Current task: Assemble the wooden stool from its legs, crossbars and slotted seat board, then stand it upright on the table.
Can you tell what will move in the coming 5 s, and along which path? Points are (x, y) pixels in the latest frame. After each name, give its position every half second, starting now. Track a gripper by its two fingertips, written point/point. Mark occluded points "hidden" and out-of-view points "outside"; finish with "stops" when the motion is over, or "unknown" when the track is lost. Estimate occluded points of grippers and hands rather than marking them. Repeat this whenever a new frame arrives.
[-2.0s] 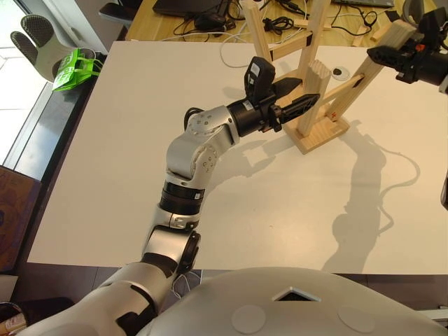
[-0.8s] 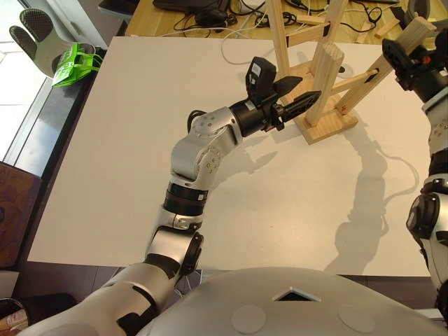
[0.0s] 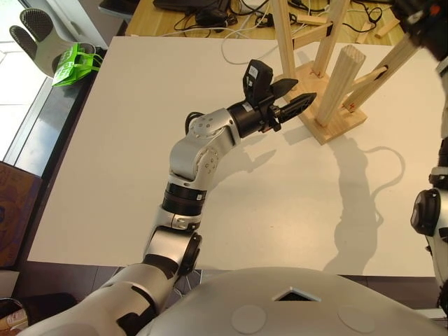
wooden stool: (339, 71) (339, 71) (339, 71) (339, 71) (339, 71) (339, 71) (335, 71) (332, 73) (330, 76) (327, 81) (327, 80)
left gripper: (298, 81)/(316, 93) (296, 80)/(314, 93) (294, 80)/(313, 92) (292, 81)/(311, 92) (290, 81)/(309, 91) (290, 81)/(309, 90) (290, 81)/(309, 91) (312, 73)/(333, 84) (350, 58)/(374, 73) (346, 108)/(363, 123) (326, 118)/(339, 131)
right gripper: (395, 0)/(392, 3) (363, 65)/(359, 71) outside outside outside outside outside outside (393, 123)/(391, 125) (379, 157)/(377, 160) (367, 166)/(366, 169)

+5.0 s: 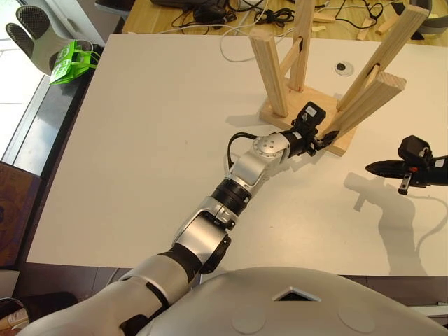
wooden stool: (327, 80) (328, 78) (327, 74) (330, 73) (330, 73) (331, 74) (330, 81) (327, 99) (328, 115) stops
left gripper: (326, 118)/(339, 131) (307, 57)/(327, 77) (261, 14)/(286, 23) (204, 10)/(233, 10) (229, 38)/(253, 40) (253, 67)/(273, 70) (270, 83)/(290, 89) (264, 98)/(283, 107) (258, 96)/(276, 109) (237, 73)/(258, 85) outside
right gripper: (367, 166)/(366, 169) (346, 105)/(344, 108) (332, 97)/(330, 99) (362, 114)/(359, 116) (359, 106)/(356, 108) (357, 97)/(354, 100) (354, 82)/(351, 85) (348, 95)/(345, 97) (355, 111)/(353, 113) (367, 122)/(365, 125) (403, 122)/(400, 124)

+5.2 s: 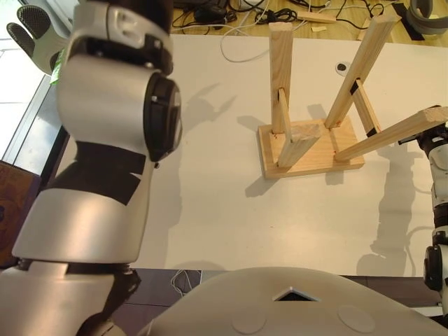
wooden stool: (328, 115) (327, 96) (331, 91) (331, 91) (331, 91) (331, 91) (329, 90) (322, 87) (304, 86) (293, 90) (292, 90)
left gripper: outside (278, 1)/(286, 33) outside outside (370, 64)/(377, 100) (321, 92)/(325, 121) (286, 72)/(296, 103) (245, 40)/(262, 63) (212, 0)/(238, 15) outside outside
right gripper: (424, 118)/(421, 120) (417, 112)/(414, 113) (414, 112)/(411, 113) (408, 112)/(405, 113) (407, 112)/(405, 113) (419, 104)/(416, 105) (425, 73)/(422, 74) (398, 55)/(396, 57) (360, 86)/(358, 89) (358, 103)/(356, 106) (382, 80)/(380, 83)

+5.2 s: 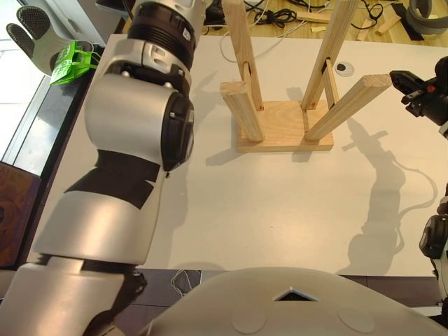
wooden stool: (292, 90) (295, 92) (298, 94) (300, 94) (300, 94) (300, 94) (300, 94) (300, 94) (300, 94) (299, 96) (296, 93)
left gripper: outside outside (245, 0)/(268, 0) outside outside outside (224, 146)/(226, 149) (237, 151)/(239, 154) (241, 151)/(242, 154) (238, 154)/(239, 156) (232, 148)/(232, 151)
right gripper: (392, 71)/(390, 74) (390, 74)/(388, 77) (388, 76)/(386, 79) (388, 80)/(385, 83) (388, 86)/(386, 89) (377, 106)/(375, 109) (349, 147)/(348, 150) (341, 146)/(339, 149) (338, 150)/(337, 153) (339, 157)/(337, 160) (339, 159)/(338, 162)

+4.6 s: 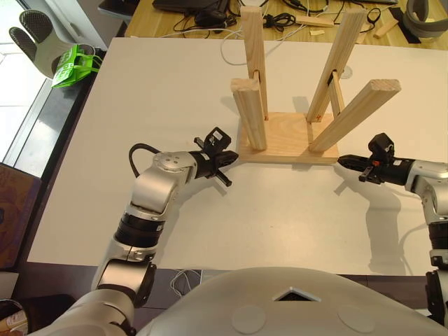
wooden stool: (299, 96) (295, 92) (295, 88) (295, 85) (295, 83) (295, 83) (294, 85) (292, 90) (290, 96) (289, 101) (291, 104)
left gripper: (237, 154)/(238, 157) (230, 147)/(231, 150) (228, 144)/(229, 147) (227, 139)/(228, 141) (227, 133)/(228, 136) (226, 128)/(226, 131) (225, 124)/(225, 127) (223, 120)/(224, 122) (222, 117)/(222, 120) (219, 115)/(220, 119) (209, 110)/(211, 113)
right gripper: (339, 159)/(337, 162) (339, 159)/(338, 162) (341, 158)/(340, 161) (343, 155)/(342, 158) (346, 148)/(345, 150) (346, 146)/(345, 149) (348, 144)/(347, 147) (350, 139)/(348, 142) (350, 137)/(349, 140) (352, 138)/(351, 141) (358, 144)/(357, 147)

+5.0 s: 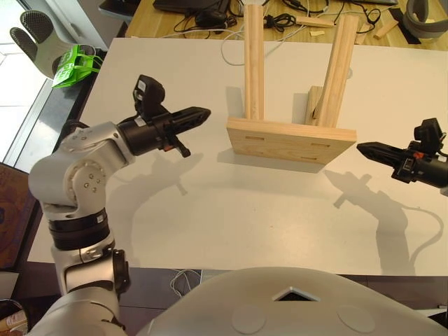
wooden stool: (291, 104) (291, 104) (291, 104) (291, 104) (291, 104) (288, 101) (285, 94) (283, 82) (289, 54) (300, 24) (306, 14)
left gripper: (209, 110)/(211, 113) (203, 124)/(207, 134) (225, 138)/(229, 158) (236, 138)/(241, 160) (239, 139)/(244, 159) (240, 139)/(245, 157) (237, 140)/(241, 154) (231, 137)/(234, 149) (218, 96)/(222, 105) (213, 34)/(217, 36) (220, 10)/(224, 10)
right gripper: (358, 144)/(357, 147) (360, 156)/(355, 163) (348, 153)/(340, 169) (335, 142)/(327, 166) (323, 144)/(315, 166) (322, 145)/(314, 161) (323, 143)/(317, 157) (331, 137)/(326, 149) (349, 117)/(344, 127) (357, 99)/(353, 101) (353, 98)/(350, 92)

